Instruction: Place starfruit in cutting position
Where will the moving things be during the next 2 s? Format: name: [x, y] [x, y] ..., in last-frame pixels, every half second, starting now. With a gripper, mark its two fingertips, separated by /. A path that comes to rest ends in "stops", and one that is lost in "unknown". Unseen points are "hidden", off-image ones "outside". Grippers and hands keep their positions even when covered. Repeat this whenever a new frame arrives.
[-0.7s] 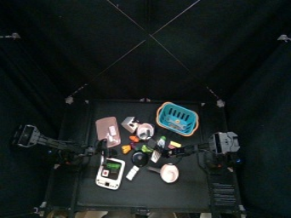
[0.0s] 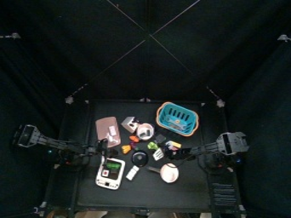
white slotted spatula: [162, 151] [163, 156] [161, 158] [160, 160] [159, 161]
green toy starfruit: [153, 146] [156, 149] stops
robot's right gripper: [149, 151]/[155, 146] [153, 153]/[161, 150] [151, 153]/[159, 152] [151, 154]/[159, 154] [152, 153]/[159, 155]

